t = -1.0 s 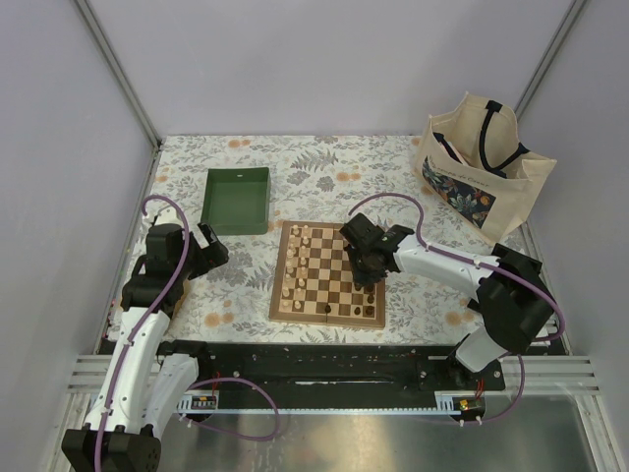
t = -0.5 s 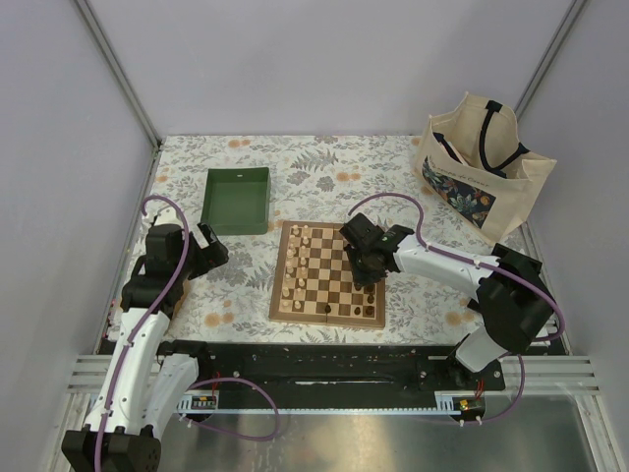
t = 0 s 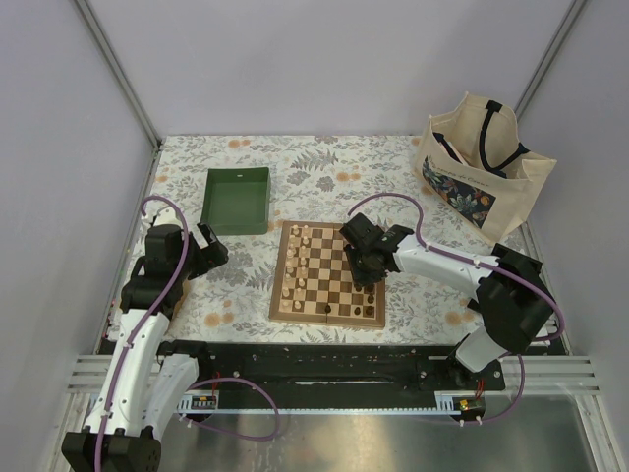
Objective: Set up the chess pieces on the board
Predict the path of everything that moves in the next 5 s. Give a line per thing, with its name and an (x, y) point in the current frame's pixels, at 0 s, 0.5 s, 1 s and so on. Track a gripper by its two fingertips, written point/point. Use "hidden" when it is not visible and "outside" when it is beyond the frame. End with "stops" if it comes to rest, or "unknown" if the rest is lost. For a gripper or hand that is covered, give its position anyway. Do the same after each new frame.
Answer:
robot's left gripper: (194, 263)/(225, 248) (194, 263)/(225, 248) (194, 263)/(225, 249) (194, 263)/(226, 249) (185, 245)/(214, 225) (164, 222)/(183, 192) (167, 251)/(199, 228) (175, 274)/(208, 256) (178, 272)/(211, 255) stops
robot's right gripper: (356, 284)/(362, 283) (356, 284)/(361, 283) (356, 283)/(361, 282) (350, 282)/(359, 280) (342, 273)/(353, 270) (340, 275)/(354, 273) (327, 296)/(341, 291) (322, 303)/(340, 296) (321, 307)/(335, 302) (323, 307)/(331, 304) (324, 308)/(330, 306)

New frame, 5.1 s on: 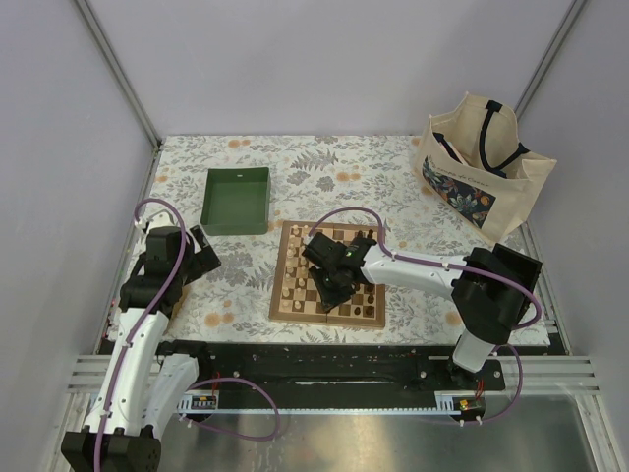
dark chess pawn: (327, 309) (331, 303) (345, 300) (353, 298) stops
robot's left gripper: (181, 272)/(213, 256) (181, 272)/(213, 256) (181, 272)/(214, 256) (181, 273)/(214, 256) (181, 273)/(214, 256) (181, 273)/(214, 256) (181, 273)/(214, 256) (182, 273)/(214, 256) (182, 272)/(214, 256) (181, 272)/(213, 254) (177, 253)/(206, 232)
robot's right gripper: (325, 308)/(330, 306) (328, 301)/(332, 300) (345, 296)/(349, 295) (352, 294)/(355, 293) (356, 296)/(359, 295) (356, 297)/(360, 296) (354, 297)/(362, 295) (348, 282)/(365, 278) (390, 239)/(426, 241) (442, 240)/(473, 255) (440, 239)/(471, 252)

